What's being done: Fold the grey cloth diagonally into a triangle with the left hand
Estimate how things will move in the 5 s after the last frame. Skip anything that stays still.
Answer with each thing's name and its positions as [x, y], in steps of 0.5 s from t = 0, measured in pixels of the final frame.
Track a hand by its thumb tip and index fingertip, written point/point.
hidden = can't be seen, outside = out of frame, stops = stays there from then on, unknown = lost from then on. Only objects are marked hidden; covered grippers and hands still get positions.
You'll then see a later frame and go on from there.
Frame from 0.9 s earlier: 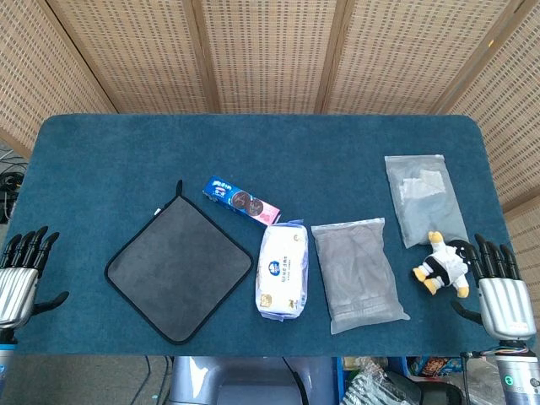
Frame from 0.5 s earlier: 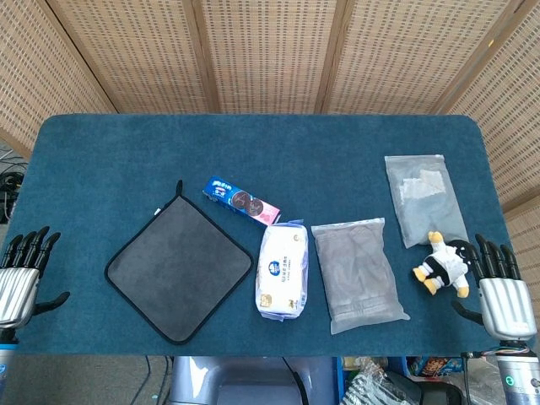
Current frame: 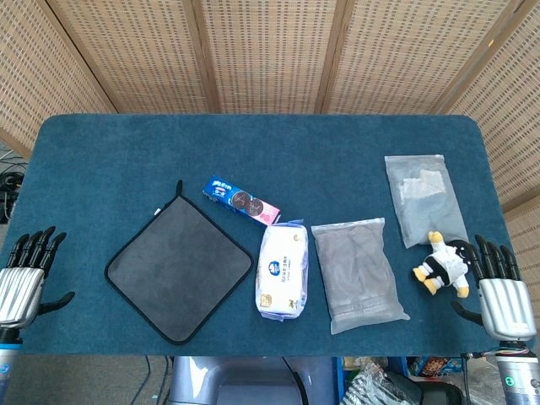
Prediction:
left robot hand: [74, 294]/[66, 234] [81, 296]/[73, 236] [114, 317]/[116, 260] [148, 335]/[157, 282] [165, 345]/[178, 294] [171, 346]/[185, 295] [175, 343]/[190, 295] [176, 339]/[188, 301] [177, 337]/[181, 320] [176, 334]/[177, 327] [176, 330]/[176, 325]

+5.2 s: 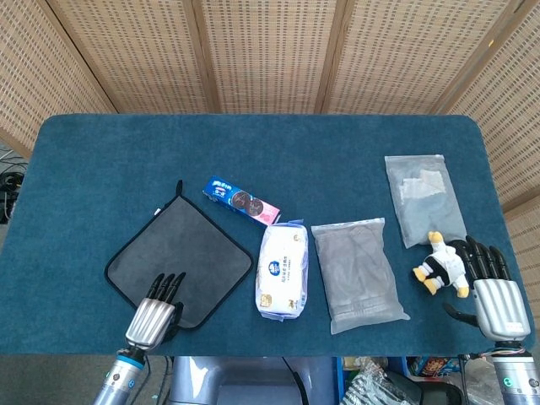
grey cloth with green underside: [179, 266] [179, 260] [179, 253] [179, 248] [179, 244] [178, 242] [178, 240] [177, 238] stops
left robot hand: [177, 328]/[176, 323] [174, 296]/[172, 292] [172, 262]/[170, 259] [175, 243]/[174, 240] [175, 228]/[173, 225] [178, 220]/[176, 217] [179, 215]/[177, 212] [178, 211]/[177, 208] [177, 208]/[178, 203] [174, 206]/[179, 196] [173, 213]/[180, 185]
right robot hand: [443, 304]/[461, 247] [442, 304]/[459, 247] [442, 304]/[458, 247] [443, 304]/[460, 246] [443, 304]/[460, 246] [442, 304]/[458, 247] [442, 305]/[457, 247] [440, 305]/[454, 248] [439, 306]/[452, 249] [437, 308]/[449, 250] [436, 308]/[447, 251]

